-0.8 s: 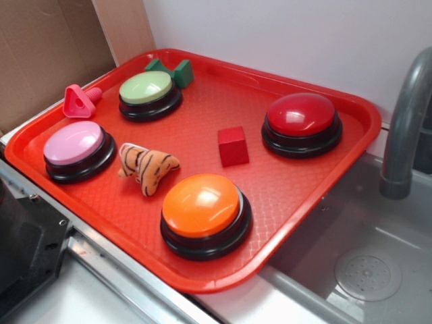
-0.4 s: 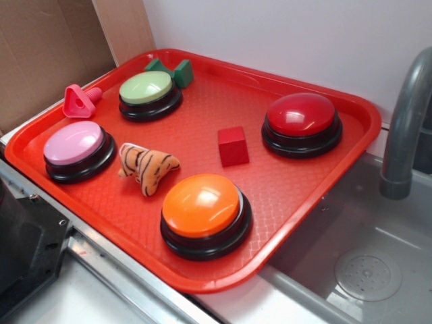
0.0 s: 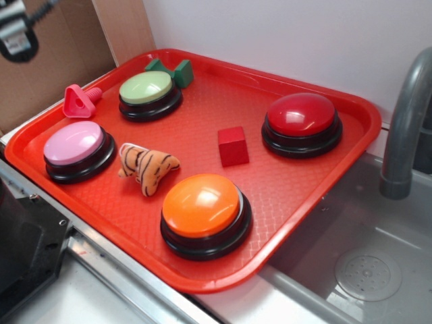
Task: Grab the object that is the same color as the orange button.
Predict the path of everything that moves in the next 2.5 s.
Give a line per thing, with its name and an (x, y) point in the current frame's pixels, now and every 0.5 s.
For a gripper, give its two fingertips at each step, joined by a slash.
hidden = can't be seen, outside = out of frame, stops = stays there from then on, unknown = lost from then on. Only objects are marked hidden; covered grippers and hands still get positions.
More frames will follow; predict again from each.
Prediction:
orange striped tiger plush: (148, 167) (148, 167) (148, 167) (148, 167) (142, 153) (101, 86)
robot's right gripper: (24, 21)/(34, 49) (94, 80)/(68, 120) (147, 127)/(125, 165) (154, 164)/(132, 199) (152, 168)/(140, 191) (97, 95)/(102, 116)

